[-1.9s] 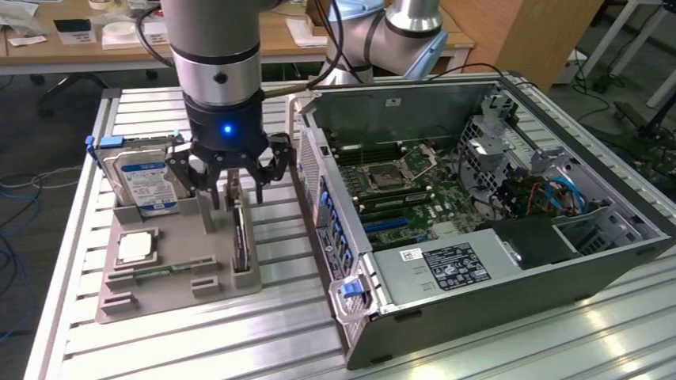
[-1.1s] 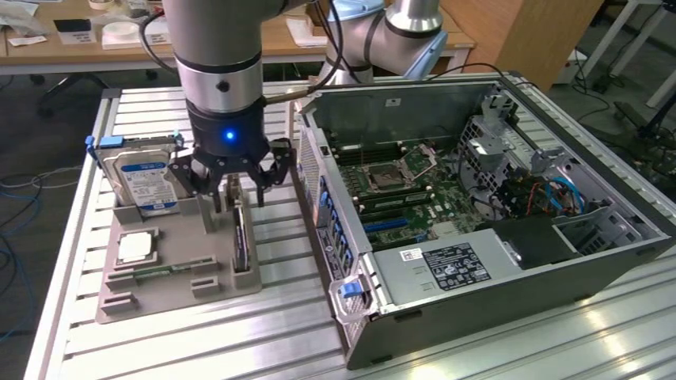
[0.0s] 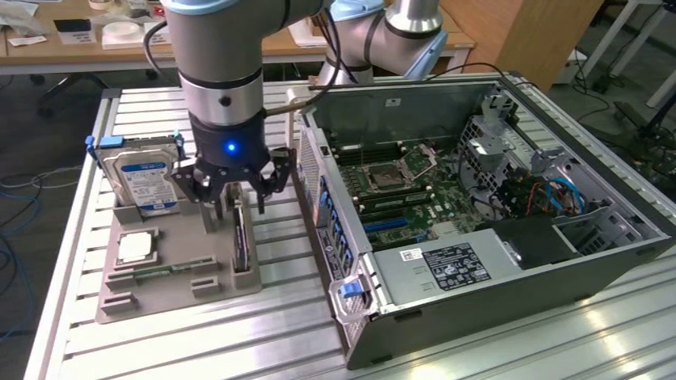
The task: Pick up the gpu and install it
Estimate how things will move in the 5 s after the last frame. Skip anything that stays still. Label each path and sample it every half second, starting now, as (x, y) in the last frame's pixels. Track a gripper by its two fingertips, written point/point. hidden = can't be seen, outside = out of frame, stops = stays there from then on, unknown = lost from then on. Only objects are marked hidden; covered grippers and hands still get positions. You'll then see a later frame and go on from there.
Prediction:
gripper: (259, 211)/(222, 216) (259, 213)/(222, 218) (259, 215)/(222, 220) (259, 216)/(223, 221) (259, 217)/(222, 222) (259, 219)/(223, 224) (259, 221)/(223, 226) (259, 223)/(223, 228) (257, 225)/(222, 230) stops

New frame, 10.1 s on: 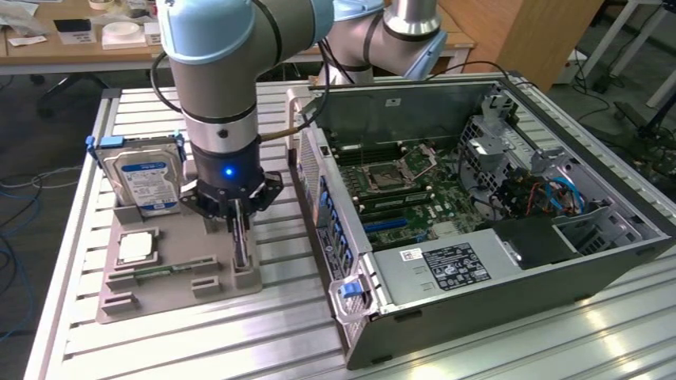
graphics card: (238, 221) (238, 220) (238, 219) (237, 217) (237, 214) (237, 212) (236, 209) (236, 208) (235, 206) stops
gripper: (244, 227)/(232, 229) (244, 227)/(232, 229) (244, 225)/(231, 227) (244, 221)/(231, 223) (243, 219)/(230, 221) (243, 217)/(230, 219) (243, 215)/(229, 217) (242, 213)/(229, 215) (242, 212)/(229, 213) (242, 209)/(228, 211) (241, 206)/(228, 207)

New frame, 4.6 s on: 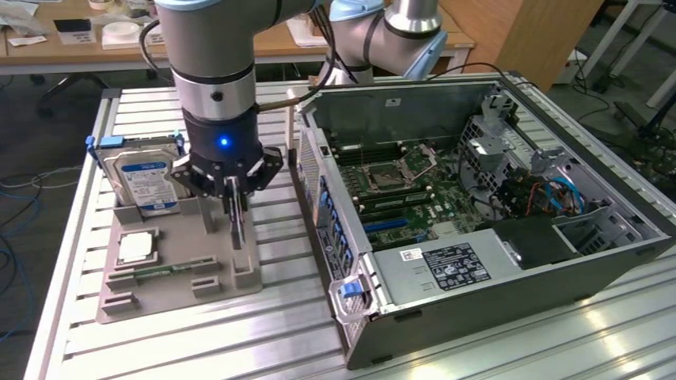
graphics card: (235, 204) (234, 200) (234, 197) (233, 193) (233, 190) (232, 186) (232, 183) (231, 179) (230, 176) (229, 171) (228, 166)
gripper: (242, 209)/(228, 210) (241, 205)/(228, 207) (241, 201)/(227, 203) (240, 198)/(226, 200) (240, 195)/(226, 197) (239, 190)/(225, 192) (239, 187)/(224, 188) (238, 183)/(224, 185) (238, 180)/(223, 181) (237, 175)/(222, 177) (237, 172)/(222, 173)

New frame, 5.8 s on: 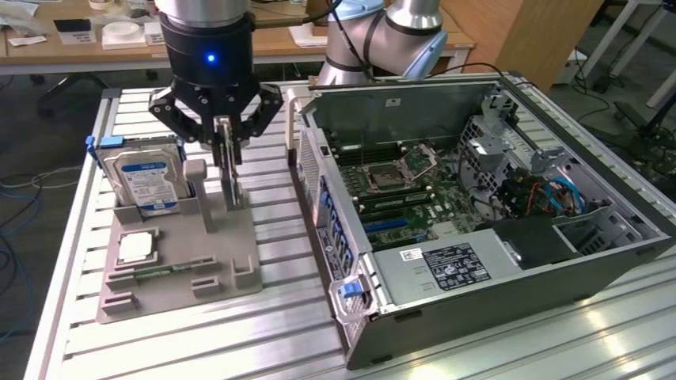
graphics card: (227, 158) (227, 155) (226, 149) (225, 142) (223, 136) (222, 127) (220, 117) (219, 106) (219, 106) (225, 104) (235, 102)
gripper: (236, 163)/(220, 164) (235, 160)/(219, 161) (235, 155)/(219, 156) (234, 149)/(218, 150) (233, 144)/(217, 145) (232, 137)/(215, 138) (231, 127)/(214, 128) (229, 117)/(212, 118) (230, 116)/(212, 117) (234, 116)/(217, 117) (243, 115)/(226, 116)

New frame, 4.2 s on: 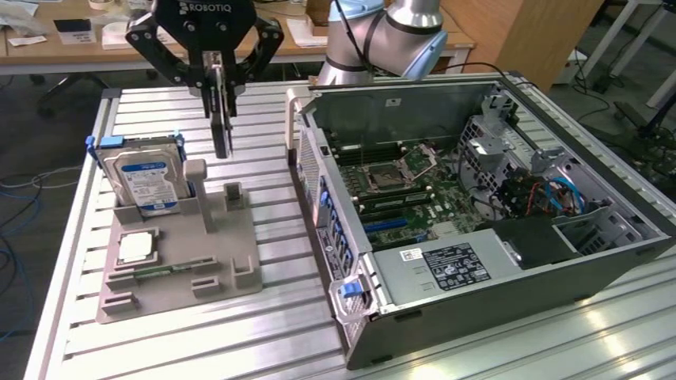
graphics card: (219, 106) (229, 104) (241, 102) (258, 101) (275, 100) (295, 100) (314, 99) (333, 99) (352, 98) (367, 97) (382, 97)
gripper: (230, 116)/(212, 117) (237, 116)/(220, 117) (248, 115)/(231, 116) (261, 114)/(244, 115) (280, 113)/(263, 114) (299, 111)/(283, 112) (318, 110)/(303, 111) (334, 109)/(319, 110) (348, 108)/(333, 109) (358, 108)/(343, 108) (371, 107)/(357, 108)

